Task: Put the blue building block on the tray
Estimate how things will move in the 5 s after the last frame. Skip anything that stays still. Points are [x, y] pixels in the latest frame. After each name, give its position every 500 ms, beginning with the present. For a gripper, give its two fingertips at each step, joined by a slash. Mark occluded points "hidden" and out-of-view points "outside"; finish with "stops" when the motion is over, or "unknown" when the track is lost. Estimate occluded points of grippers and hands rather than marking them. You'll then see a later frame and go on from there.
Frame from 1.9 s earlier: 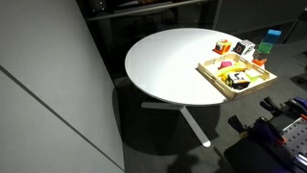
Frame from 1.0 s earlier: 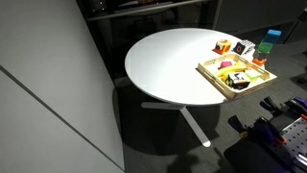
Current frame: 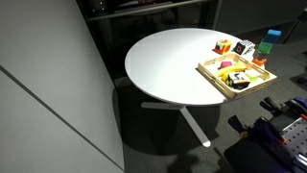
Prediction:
robot gripper: outside outside outside [281, 27]/[305, 27] [270, 29]/[294, 27] [264, 28]/[287, 26] [262, 27]/[284, 24] [266, 26]/[284, 23] [266, 25]/[284, 22] stops

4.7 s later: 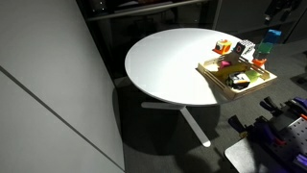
blue building block: [272, 37] [272, 37] [272, 37] [272, 37] [272, 37] [271, 37] [270, 37] [265, 37] [260, 37] [251, 40] [242, 48]
green building block: [265, 47] [265, 47] [265, 47] [265, 47] [265, 47] [265, 47] [264, 47] [265, 47] [265, 46] [250, 50] [241, 52]
robot gripper: [266, 25]/[282, 21] [267, 27]/[282, 23] [267, 30]/[281, 25] [268, 32]/[281, 27] [269, 33]/[280, 29] [269, 34]/[278, 31] [270, 37]/[276, 32] [265, 37]/[271, 32] [260, 37]/[266, 33] [250, 39]/[256, 36] [243, 42]/[253, 39]

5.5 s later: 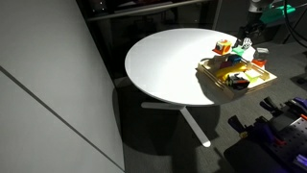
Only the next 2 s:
robot gripper: [238, 45]/[252, 42] [240, 46]/[260, 42] [250, 41]/[270, 40] [253, 33]/[273, 30] [256, 25]/[277, 21]

